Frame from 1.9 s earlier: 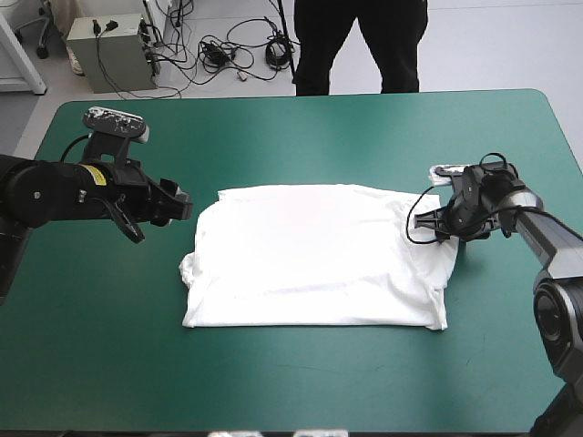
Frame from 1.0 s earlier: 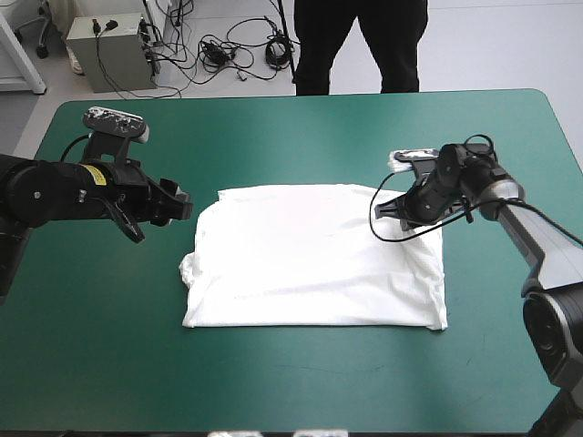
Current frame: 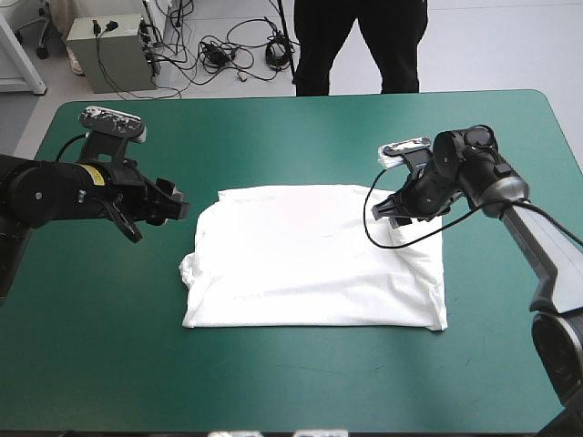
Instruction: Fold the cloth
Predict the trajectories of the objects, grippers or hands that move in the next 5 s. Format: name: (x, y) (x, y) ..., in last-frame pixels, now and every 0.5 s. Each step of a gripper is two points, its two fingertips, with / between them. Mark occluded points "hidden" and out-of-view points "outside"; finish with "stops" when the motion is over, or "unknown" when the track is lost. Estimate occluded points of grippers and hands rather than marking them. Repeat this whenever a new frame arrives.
left gripper: (179, 195)/(164, 222) (167, 245)/(156, 270) (189, 252)/(182, 271) (192, 263)/(189, 270) (191, 265)/(189, 269) (219, 264)/(217, 268) (243, 264)/(240, 268) (244, 259)/(239, 270) (215, 250)/(203, 272) (198, 281)/(190, 304) (210, 296)/(204, 319)
right gripper: (395, 227)/(400, 208) (449, 219)/(440, 190) (457, 222)/(447, 191) (457, 222)/(447, 191) (457, 222)/(447, 191) (457, 222)/(447, 191) (456, 222)/(446, 191) (457, 222)/(447, 191) (467, 224)/(457, 191) (477, 281)/(470, 248) (477, 301)/(471, 267)

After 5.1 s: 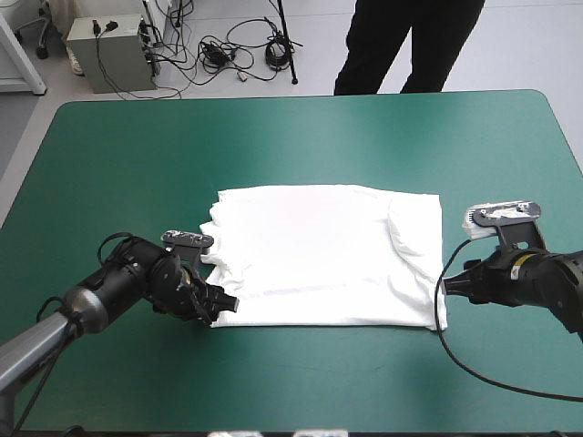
white cloth garment: (321, 257) (321, 257) (321, 257) (321, 257) (320, 254) (318, 243) (319, 234) (320, 225) stops
left gripper: (215, 298)/(209, 320) (220, 302)/(217, 317) (220, 309)/(218, 314) (220, 310)/(218, 314) (212, 298)/(210, 303) (201, 275)/(200, 280) (218, 242)/(216, 247) (235, 209)/(233, 214) (248, 201)/(246, 206) (259, 210)/(257, 215) (276, 219)/(273, 223)
right gripper: (476, 301)/(470, 268) (473, 310)/(466, 278) (450, 335)/(444, 306) (435, 328)/(433, 316) (428, 306)/(428, 301) (441, 276)/(440, 272) (429, 249)/(428, 244) (417, 221)/(417, 216) (432, 212)/(432, 200) (464, 215)/(465, 193) (484, 216)/(486, 187)

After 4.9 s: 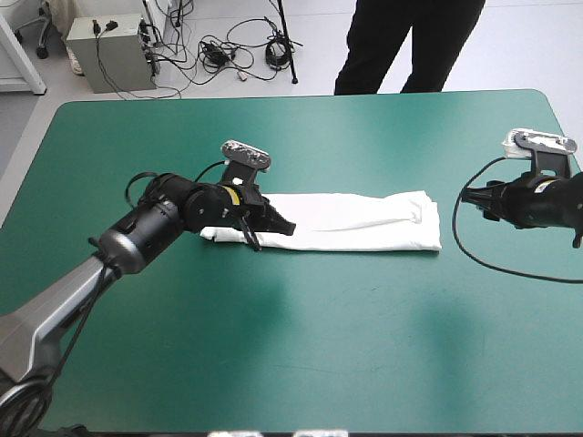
white cloth garment: (321, 221) (321, 221) (321, 221) (321, 221) (320, 217) (319, 214) (317, 210) (305, 210) (293, 209) (282, 209) (276, 214)
left gripper: (268, 218)/(265, 222) (306, 224)/(304, 228) (314, 225)/(312, 229) (314, 225)/(312, 229) (314, 225)/(312, 229) (314, 225)/(312, 229) (312, 223)/(309, 227) (269, 193)/(263, 206) (226, 163)/(218, 184) (186, 135)/(175, 164) (186, 135)/(175, 164)
right gripper: (489, 218)/(491, 187) (465, 209)/(466, 189) (457, 213)/(458, 192) (423, 230)/(424, 216) (420, 216)/(421, 204) (417, 201)/(418, 193) (412, 187)/(412, 182) (371, 182)/(371, 176) (330, 176)/(330, 171) (288, 174)/(288, 168) (239, 208)/(237, 201)

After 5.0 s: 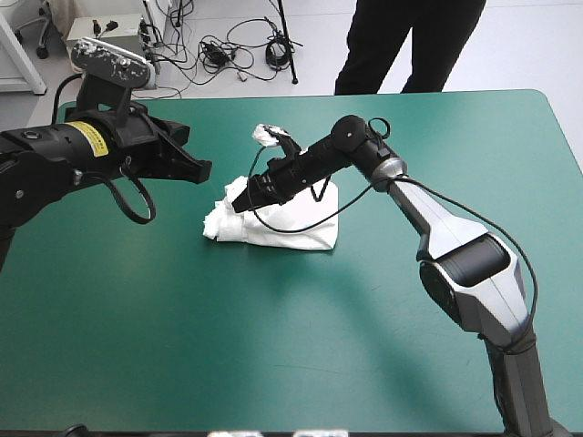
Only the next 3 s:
white cloth garment: (276, 214) (275, 213) (275, 213) (282, 214) (289, 215) (364, 227) (486, 247)
left gripper: (186, 135)/(175, 164) (184, 137)/(172, 166) (174, 136)/(162, 168) (175, 136)/(163, 168) (176, 136)/(164, 168) (179, 138)/(167, 169) (183, 139)/(170, 171)
right gripper: (236, 210)/(234, 204) (293, 167)/(290, 149) (358, 187)/(351, 169) (353, 200)/(349, 187) (348, 214)/(346, 205) (419, 239)/(418, 234) (545, 269)/(546, 264)

